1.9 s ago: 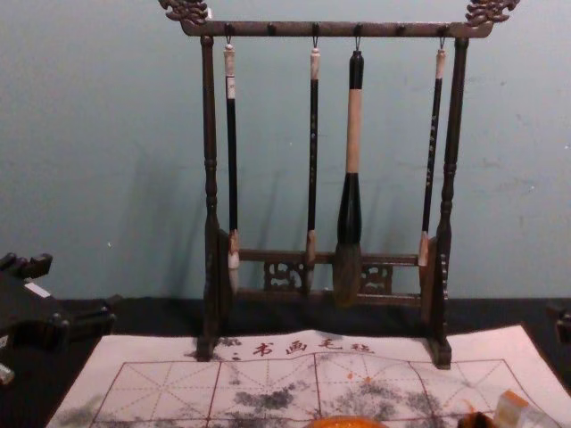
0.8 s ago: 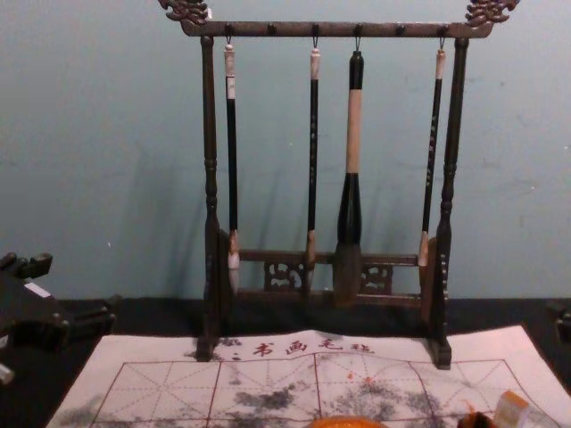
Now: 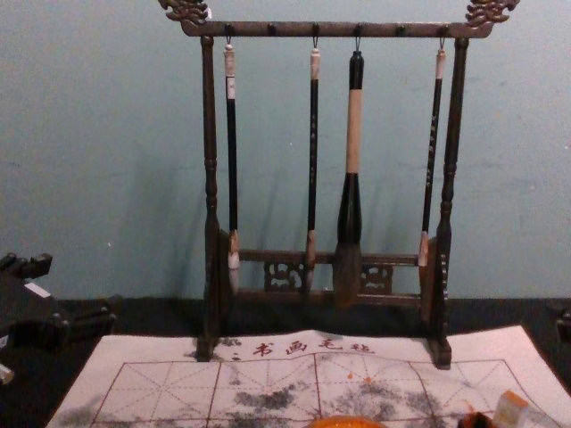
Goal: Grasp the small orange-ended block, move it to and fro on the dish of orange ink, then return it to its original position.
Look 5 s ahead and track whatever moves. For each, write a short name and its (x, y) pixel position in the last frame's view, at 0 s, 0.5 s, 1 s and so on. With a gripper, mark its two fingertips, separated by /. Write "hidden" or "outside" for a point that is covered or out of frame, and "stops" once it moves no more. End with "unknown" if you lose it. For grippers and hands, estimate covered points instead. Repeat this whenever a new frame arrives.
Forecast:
robot's right gripper: (555, 307)/outside (554, 292)/outside (528, 303)/outside (494, 415)/(544, 365) outside/(528, 385) (477, 426)/(524, 387) (477, 426)/(523, 389) (487, 417)/(512, 396) (503, 409)/(508, 405) (503, 409)/(508, 405) (504, 393)/(509, 389)

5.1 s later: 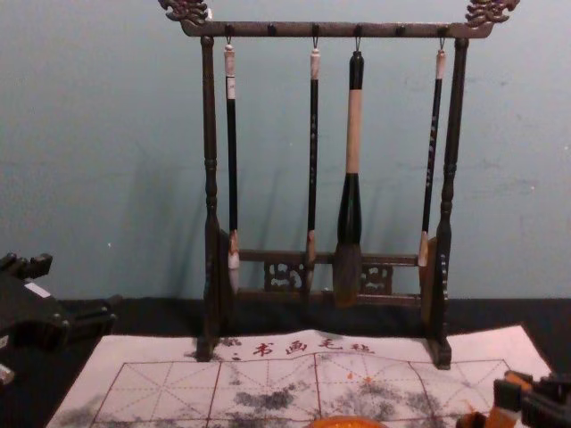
small orange-ended block: (507, 407) (504, 359) (456, 334) (382, 389) (358, 401) (341, 411) (348, 410) (355, 408) (357, 406) (344, 398) (363, 395)
robot's right gripper: (505, 385)/(510, 381) (507, 327)/(512, 324) (451, 309)/(456, 305) (381, 359)/(385, 353) (346, 392)/(350, 385) (329, 399)/(333, 392) (337, 384)/(341, 378) (363, 390)/(367, 383) (348, 392)/(353, 385) (332, 375)/(336, 368) (356, 365)/(360, 359)

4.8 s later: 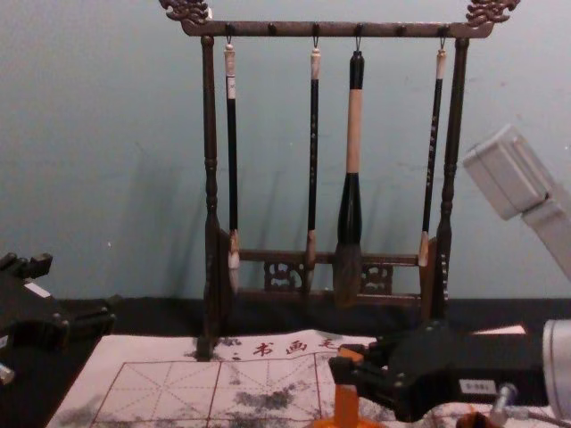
small orange-ended block: (347, 391) (386, 401) (378, 413) (359, 409) (350, 406) (371, 405) (361, 408) (351, 411) (347, 411) (362, 408) (365, 401)
robot's right gripper: (341, 363)/(346, 358) (377, 376)/(382, 370) (367, 398)/(371, 391) (335, 399)/(339, 393) (341, 384)/(345, 378) (369, 384)/(374, 378) (369, 402)/(373, 396) (342, 403)/(346, 397) (336, 393)/(340, 387) (359, 387)/(363, 380) (350, 387)/(354, 381)

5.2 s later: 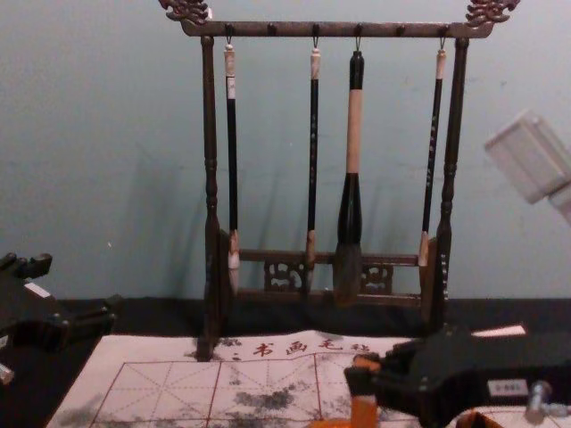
small orange-ended block: (364, 397) (423, 371) (482, 366) (503, 387) (499, 397) (494, 405) (489, 412) (489, 414) (489, 414) (495, 413) (509, 417)
robot's right gripper: (356, 373)/(360, 367) (405, 333)/(410, 328) (481, 334)/(485, 329) (498, 359)/(502, 354) (490, 371)/(495, 366) (482, 384)/(486, 379) (481, 397)/(486, 392) (481, 401)/(485, 396) (481, 400)/(486, 396) (467, 409)/(488, 386) (459, 420)/(497, 376)

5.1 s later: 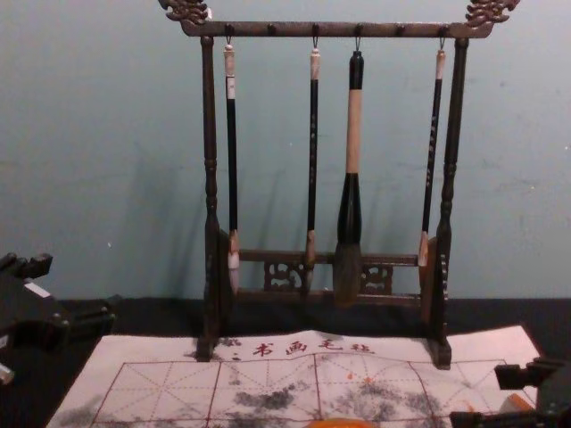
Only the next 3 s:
robot's right gripper: (458, 421)/(499, 375) (455, 402)/(498, 357) (506, 311)/(560, 275) outside outside stops

